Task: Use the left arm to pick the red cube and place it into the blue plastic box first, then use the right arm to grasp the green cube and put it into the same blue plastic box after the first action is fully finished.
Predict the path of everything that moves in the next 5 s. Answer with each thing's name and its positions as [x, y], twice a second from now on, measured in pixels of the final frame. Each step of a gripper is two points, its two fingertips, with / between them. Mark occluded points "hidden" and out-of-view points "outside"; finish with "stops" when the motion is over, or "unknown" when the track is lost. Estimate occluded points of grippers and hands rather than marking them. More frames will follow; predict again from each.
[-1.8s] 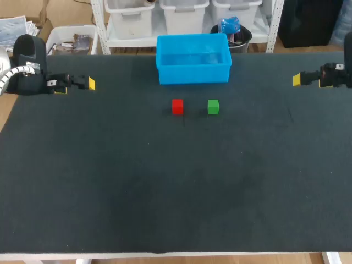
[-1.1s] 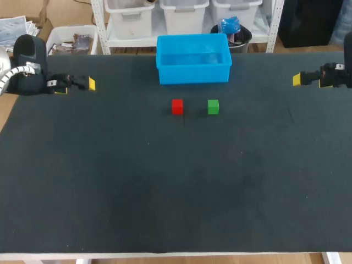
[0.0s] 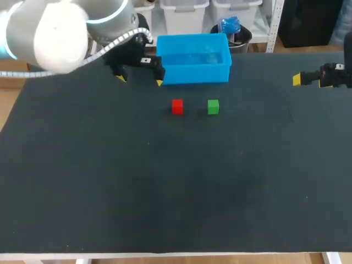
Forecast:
red cube: [177, 107] [177, 107] [177, 107] [177, 107] [177, 107] [177, 107] [177, 103] [175, 95] [174, 87] [168, 79] [159, 71]
robot's left gripper: [125, 79]/[156, 82] [130, 80]/[163, 83] [151, 87]/[183, 86] [155, 97]/[187, 96] [158, 107]/[188, 107] [161, 107]/[191, 106] [168, 109]/[185, 109] [172, 109]/[181, 109] [171, 97]/[181, 97] [161, 75]/[172, 75] [150, 63]/[160, 66]

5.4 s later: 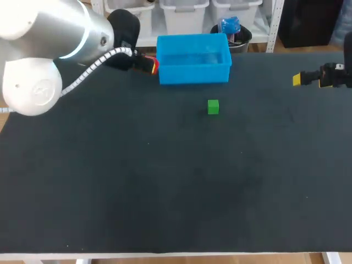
red cube: [151, 65] [156, 54] [169, 44] [177, 44] [179, 53] [182, 62] [182, 68] stops
robot's left gripper: [141, 67]/[150, 69] [146, 56]/[154, 58] [160, 44]/[168, 46] [170, 44]/[177, 46] [172, 54]/[180, 55] [175, 57]/[183, 58] [168, 48]/[191, 52] [165, 35]/[191, 40] [151, 42]/[178, 46] [123, 58]/[151, 64] [87, 87]/[115, 95]

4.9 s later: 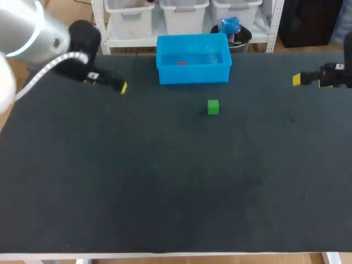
robot's left gripper: [94, 80]/[122, 89] [65, 108]/[91, 119] [54, 113]/[77, 126] stops
robot's right gripper: [295, 82]/[319, 83] [295, 82]/[319, 83] [295, 82]/[319, 83] [294, 82]/[319, 83] [272, 78]/[300, 78] [249, 81]/[280, 80] [242, 80]/[275, 78] [240, 84]/[273, 82] [216, 89]/[248, 91] [203, 91]/[234, 92] [200, 96]/[230, 96]

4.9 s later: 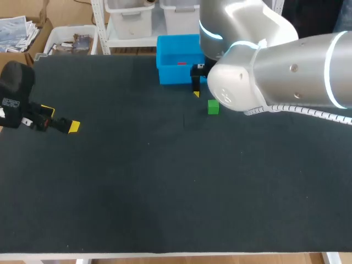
green cube: [213, 107] [213, 107] [213, 107] [215, 107] [218, 94] [222, 64] [219, 58] [219, 54] [217, 49] [215, 45] [210, 48]
robot's right gripper: [201, 95]/[231, 95] [199, 103]/[229, 102] [201, 107]/[230, 106] [211, 106]/[221, 106] [214, 92]/[224, 92] [216, 62]/[227, 63] [213, 53]/[224, 54] [215, 53]/[225, 54] [217, 47]/[227, 48] [209, 42]/[218, 44] [204, 46]/[213, 47]

